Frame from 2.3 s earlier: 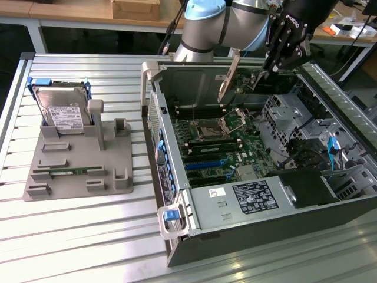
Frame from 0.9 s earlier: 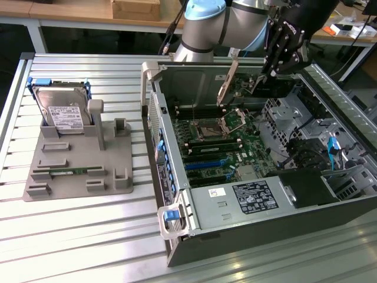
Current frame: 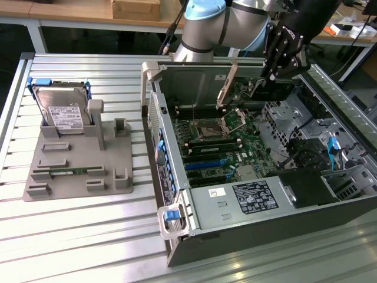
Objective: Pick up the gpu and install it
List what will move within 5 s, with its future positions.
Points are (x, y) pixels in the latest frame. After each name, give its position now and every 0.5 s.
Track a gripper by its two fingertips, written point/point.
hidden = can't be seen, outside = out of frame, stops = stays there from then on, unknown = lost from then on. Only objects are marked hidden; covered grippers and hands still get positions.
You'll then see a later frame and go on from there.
graphics card with metal bracket: (256, 88) (256, 90) (255, 91) (255, 93) (253, 95) (252, 100) (251, 101) stops
gripper: (264, 80)/(267, 85) (263, 82)/(266, 87) (263, 83)/(265, 88) (262, 85)/(265, 90) (261, 87)/(264, 92) (260, 89)/(263, 94) (258, 93)/(261, 99) stops

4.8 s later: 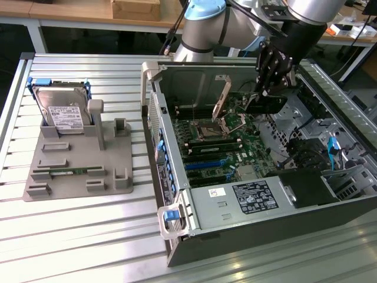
graphics card with metal bracket: (250, 103) (250, 104) (249, 105) (248, 106) (247, 108) (244, 110) (244, 111) (243, 112) (243, 113) stops
gripper: (257, 95)/(260, 100) (257, 96)/(259, 101) (256, 96)/(259, 102) (256, 97)/(259, 103) (255, 99)/(257, 104) (254, 100)/(256, 105) (251, 104)/(254, 109) (251, 105)/(254, 110) (250, 106)/(253, 111) stops

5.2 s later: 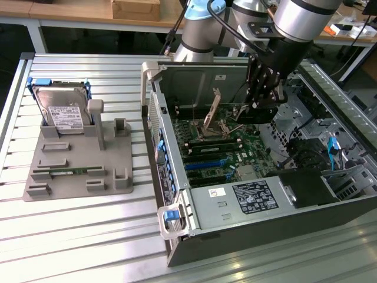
graphics card with metal bracket: (240, 114) (240, 116) (239, 118) (237, 120) (236, 122) (234, 124) (233, 125) (231, 127) (229, 129) (227, 131) (225, 134)
gripper: (248, 107)/(250, 112) (248, 108)/(250, 113) (246, 110)/(248, 115) (243, 114)/(246, 119) (243, 114)/(245, 120) (241, 115)/(243, 121) (242, 118)/(244, 123) (241, 119)/(243, 125) (237, 120)/(239, 126) (236, 123)/(238, 129) (231, 126)/(234, 132)

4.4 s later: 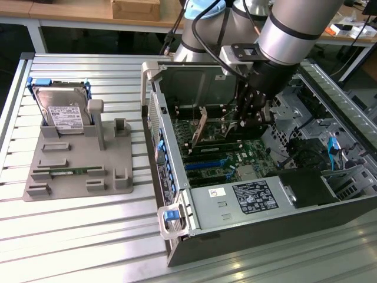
graphics card with metal bracket: (228, 131) (225, 134) (223, 136) (220, 139) (217, 142) (216, 144) (215, 146) (213, 148) (212, 150) (210, 151) (209, 152)
gripper: (236, 123)/(239, 129) (232, 125)/(234, 131) (230, 129)/(232, 135) (229, 131)/(232, 137) (225, 133)/(228, 139) (222, 135)/(224, 141) (221, 137)/(223, 143) (220, 140)/(223, 147) (218, 142)/(220, 149) (215, 144)/(217, 150) (213, 145)/(215, 152)

